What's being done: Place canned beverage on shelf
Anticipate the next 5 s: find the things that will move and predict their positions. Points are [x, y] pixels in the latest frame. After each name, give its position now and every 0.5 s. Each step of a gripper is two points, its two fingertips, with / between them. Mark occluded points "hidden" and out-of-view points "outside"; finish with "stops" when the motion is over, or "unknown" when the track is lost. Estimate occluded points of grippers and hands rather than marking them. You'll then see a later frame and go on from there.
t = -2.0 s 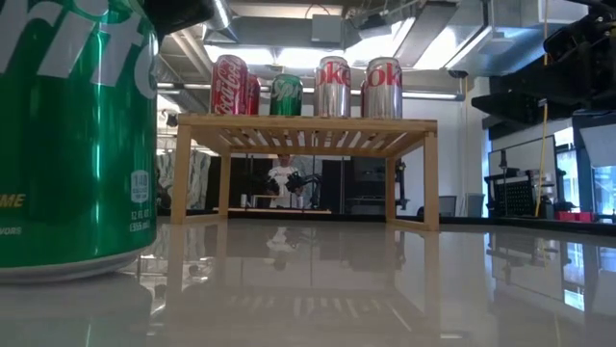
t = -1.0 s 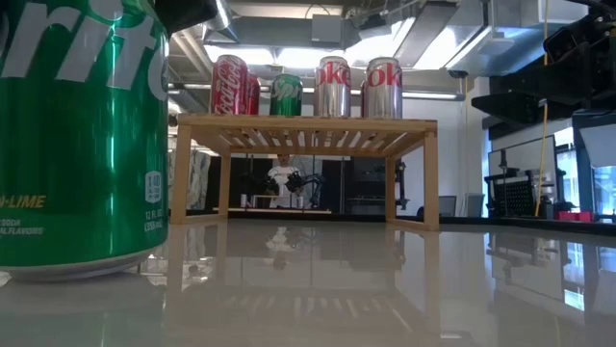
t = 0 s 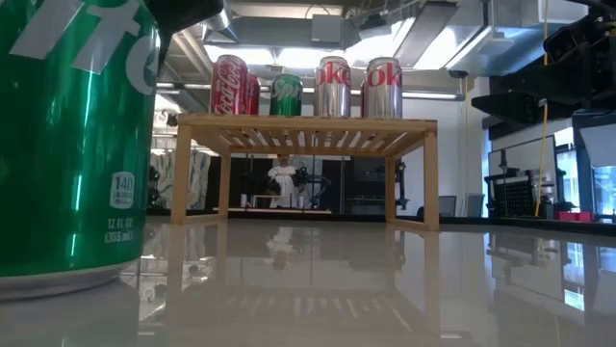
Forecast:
green Sprite can: [65, 141] [65, 141] [73, 141] [73, 141] [73, 141] [73, 141] [73, 141] [73, 141] [73, 141] [73, 141] [99, 125]
robot's left gripper: [139, 96]/outside [160, 100]/outside [161, 99]/outside [167, 68]/outside [151, 75]/outside [144, 74]/outside [137, 73]/outside [131, 77]/outside [120, 96]/outside [118, 89]/[90, 5] [130, 92]/[114, 16]

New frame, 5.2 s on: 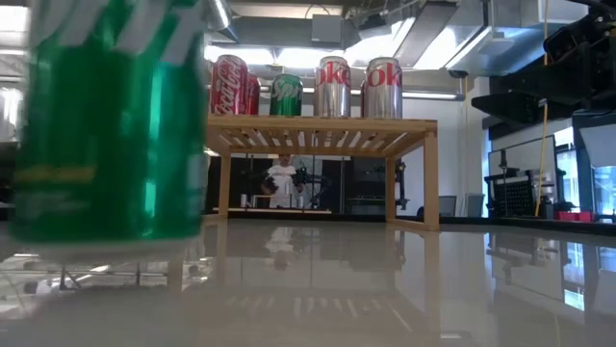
green Sprite can: [113, 118] [243, 56] [293, 17] [294, 37] [277, 70] [273, 79] stops
robot's left gripper: [159, 78]/outside [254, 18]/outside outside [297, 17]/outside [281, 57]/[281, 42] [275, 67]/[277, 52] [278, 73]/[280, 58] stops

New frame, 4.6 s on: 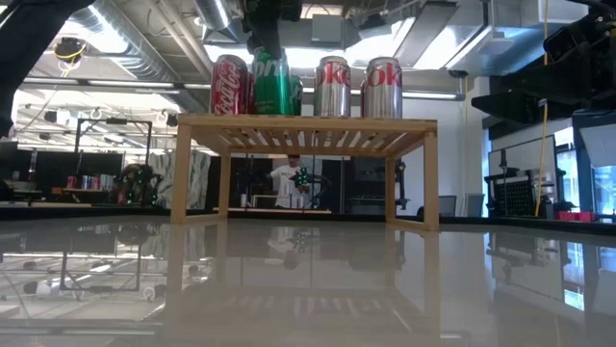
robot's left gripper: [276, 73]/[278, 58] [279, 73]/[281, 58] [281, 78]/[283, 63] [279, 80]/[282, 65] [279, 81]/[283, 66] [276, 86]/[282, 69] [278, 85]/[282, 66] [274, 72]/[277, 52] [259, 25]/[261, 3] outside outside

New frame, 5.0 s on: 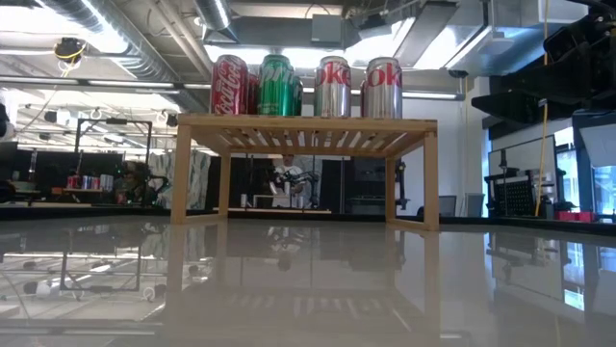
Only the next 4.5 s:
robot's left gripper: outside outside [188, 24]/[188, 24] [169, 44]/[169, 44] [159, 47]/[159, 47] [160, 53]/[160, 53] [156, 66]/[156, 66] [156, 79]/[156, 79] stops

